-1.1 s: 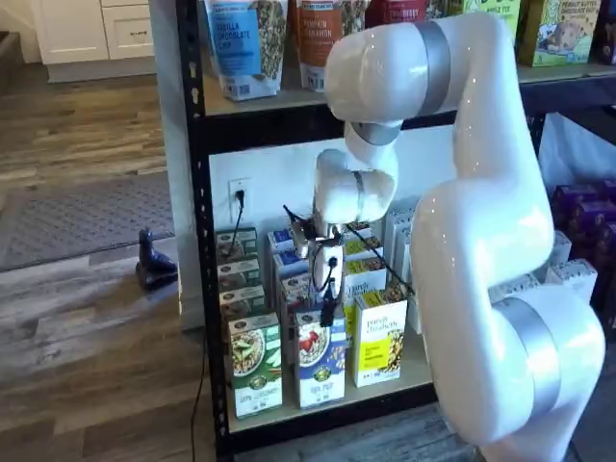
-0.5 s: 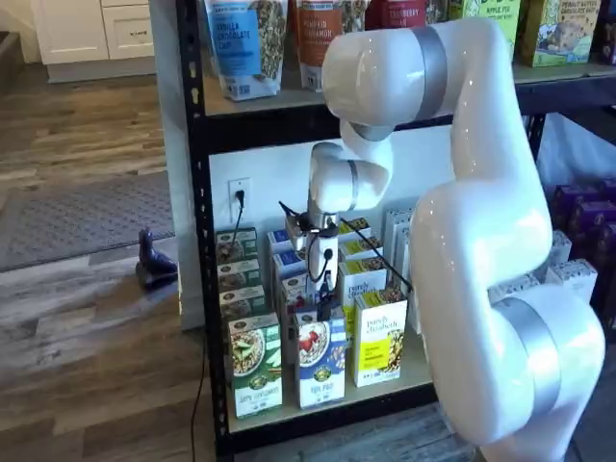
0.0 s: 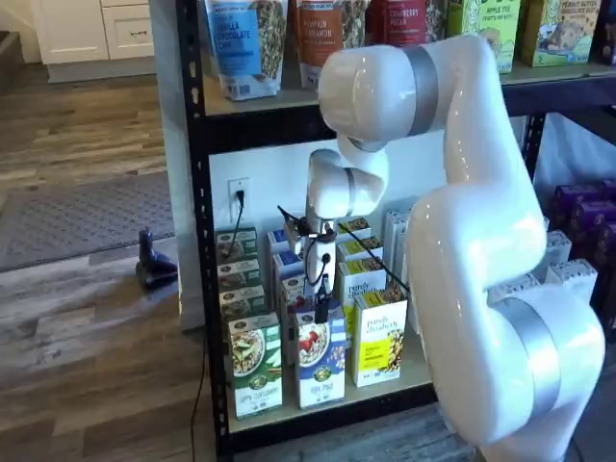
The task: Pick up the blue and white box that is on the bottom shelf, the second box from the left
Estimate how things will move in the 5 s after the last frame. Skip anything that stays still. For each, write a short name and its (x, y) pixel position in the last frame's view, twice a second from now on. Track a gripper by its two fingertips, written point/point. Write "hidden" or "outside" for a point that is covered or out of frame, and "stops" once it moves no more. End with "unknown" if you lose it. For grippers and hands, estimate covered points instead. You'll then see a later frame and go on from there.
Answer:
robot gripper: (321, 322)/(315, 301) (323, 323)/(316, 303) (323, 326)/(317, 306) (323, 333)/(317, 313) (322, 340)/(317, 322) (322, 348)/(317, 331) (321, 349)/(318, 336) (321, 348)/(318, 335) (323, 350)/(320, 337) stops

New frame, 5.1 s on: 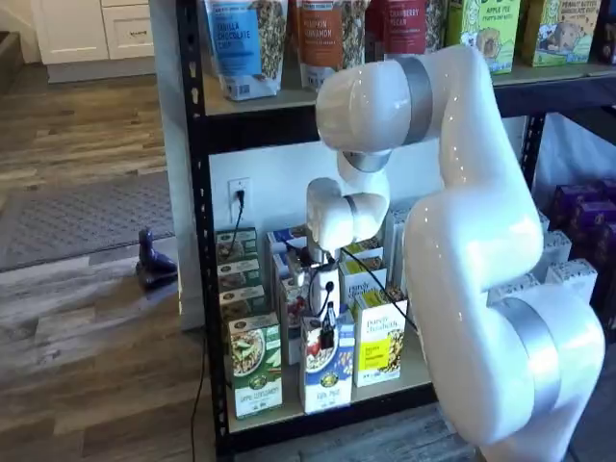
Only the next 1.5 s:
robot gripper: (327, 347)/(323, 334) (328, 345)/(324, 331) (332, 340)/(328, 327) (335, 337)/(331, 323)

